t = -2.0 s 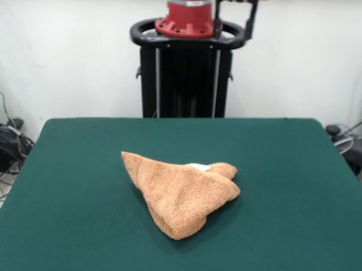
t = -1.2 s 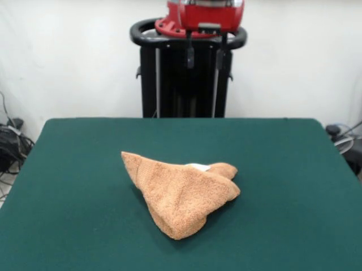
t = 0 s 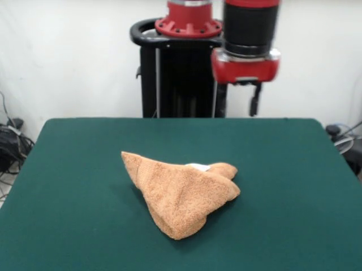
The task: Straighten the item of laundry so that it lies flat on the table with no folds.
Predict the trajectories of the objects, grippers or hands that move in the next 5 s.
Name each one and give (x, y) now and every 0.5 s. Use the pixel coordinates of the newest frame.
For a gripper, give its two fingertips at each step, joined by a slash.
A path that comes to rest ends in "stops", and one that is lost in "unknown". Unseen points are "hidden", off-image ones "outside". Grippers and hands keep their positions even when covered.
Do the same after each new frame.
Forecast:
gripper: (256, 114)/(233, 116) (301, 143)/(276, 146) (312, 169)/(285, 174) (264, 173)/(235, 177) (215, 174)/(186, 179) (235, 173)/(208, 178) (255, 166)/(230, 172) (267, 178)/(242, 185) (276, 200)/(251, 208) (271, 199)/(245, 207) (242, 180)/(214, 187)

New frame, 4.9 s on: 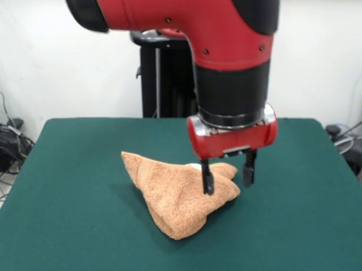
gripper: (247, 183)/(219, 190) (231, 178)/(203, 184) (223, 177)/(197, 184) (226, 174)/(201, 181) (230, 170)/(207, 177) (233, 172)/(211, 179) (240, 186)/(219, 193) (246, 197)/(226, 204) (247, 189)/(226, 197) (243, 174)/(222, 181) (233, 177)/(212, 184)

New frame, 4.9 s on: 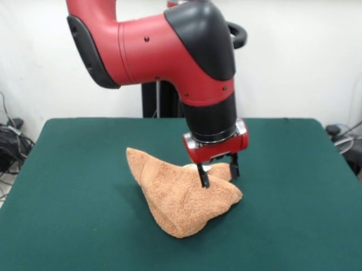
gripper: (235, 176)/(215, 183) (226, 183)/(206, 190) (221, 183)/(201, 191) (226, 170)/(207, 177) (232, 162)/(214, 169) (236, 168)/(219, 176) (236, 173)/(219, 181) (236, 173)/(219, 181) (231, 169)/(213, 176) (230, 167)/(212, 174) (240, 175)/(221, 183)

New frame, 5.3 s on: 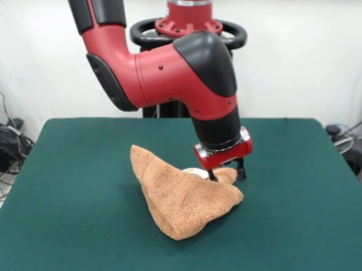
gripper: (244, 178)/(226, 186) (246, 174)/(228, 183) (236, 158)/(216, 167) (233, 153)/(213, 162) (247, 166)/(227, 175) (248, 184)/(228, 194) (244, 188)/(224, 197) (238, 183)/(218, 193) (228, 181)/(207, 190) (225, 183)/(204, 192) (228, 182)/(209, 191)

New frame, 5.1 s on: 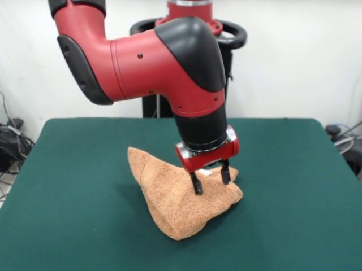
orange towel: (184, 194) (183, 194) (184, 194) (184, 194) (184, 194) (185, 194) (186, 195) (190, 199) (194, 201) stops
gripper: (227, 180)/(208, 189) (217, 168)/(199, 176) (221, 168)/(203, 176) (230, 173)/(212, 181) (233, 173)/(215, 182) (235, 175)/(217, 184) (236, 182)/(217, 192) (240, 191)/(221, 200) (246, 199)/(226, 209) (242, 194)/(223, 204) (222, 181)/(202, 192)

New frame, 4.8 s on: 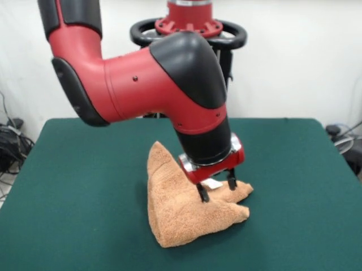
gripper: (230, 184)/(211, 195) (214, 184)/(193, 196) (208, 193)/(186, 206) (216, 198)/(195, 211) (231, 193)/(212, 206) (240, 187)/(221, 200) (244, 192)/(226, 205) (252, 198)/(235, 211) (253, 203)/(237, 216) (248, 199)/(231, 212) (249, 197)/(231, 209)

